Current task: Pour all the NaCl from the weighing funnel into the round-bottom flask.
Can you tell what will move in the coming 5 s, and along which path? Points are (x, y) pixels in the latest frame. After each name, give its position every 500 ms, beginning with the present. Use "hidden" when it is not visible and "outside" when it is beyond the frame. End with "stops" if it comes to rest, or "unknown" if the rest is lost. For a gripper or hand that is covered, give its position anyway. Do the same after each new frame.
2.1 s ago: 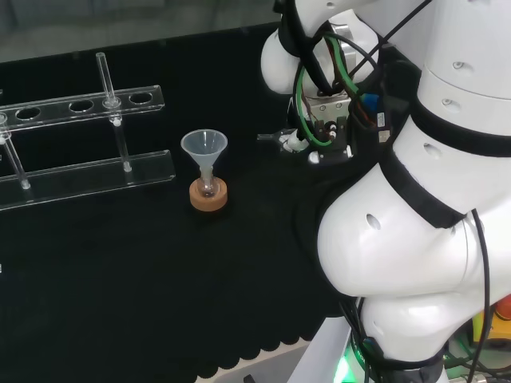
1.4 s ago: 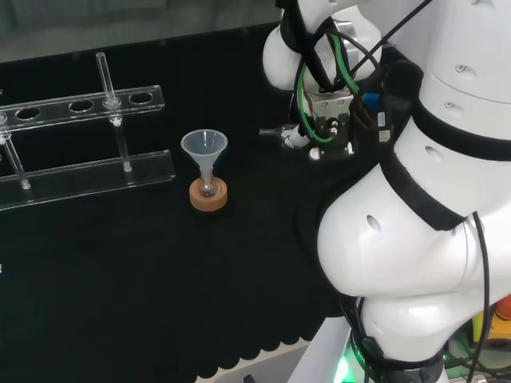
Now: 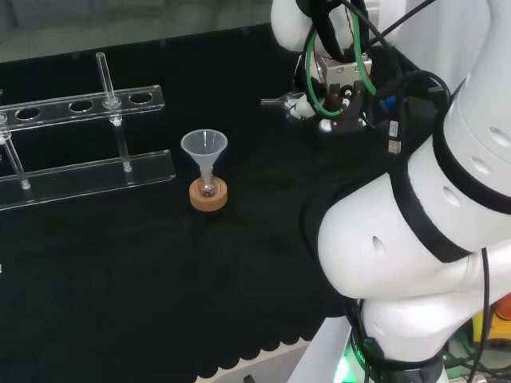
clear glass weighing funnel: (287, 102) (270, 104) (250, 112) (242, 115) (242, 111) (241, 107) (242, 105) (243, 105) (243, 105) (234, 109) (231, 111)
robot's hand: (303, 114) (291, 115) (266, 123) (263, 126) (263, 118) (263, 113) (261, 113) (267, 106) (266, 107) (254, 110) (247, 115)

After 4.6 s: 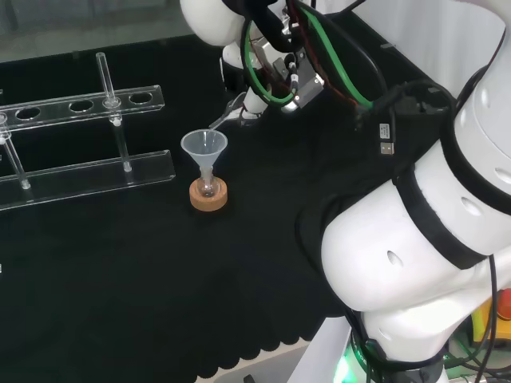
clear glass weighing funnel: (232, 110) (230, 112) (229, 113) (228, 115) (233, 112) (234, 111) (230, 111) (224, 110) (221, 109) (234, 104) (260, 97)
robot's hand: (252, 111) (246, 116) (245, 117) (245, 116) (253, 110) (251, 111) (247, 108) (242, 106) (233, 105) (251, 98) (275, 92)

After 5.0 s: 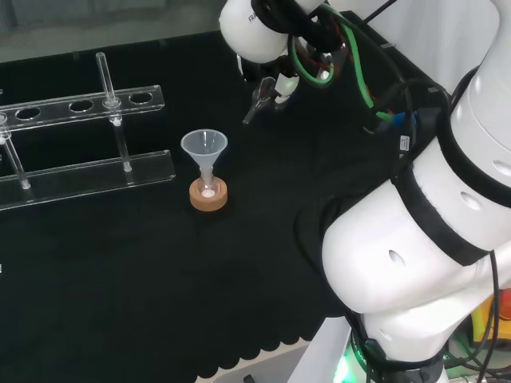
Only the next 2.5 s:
clear glass weighing funnel: (260, 97) (257, 98) (253, 100) (252, 99) (264, 90) (271, 85)
robot's hand: (275, 92) (270, 92) (269, 94) (263, 93) (290, 83) (271, 83)

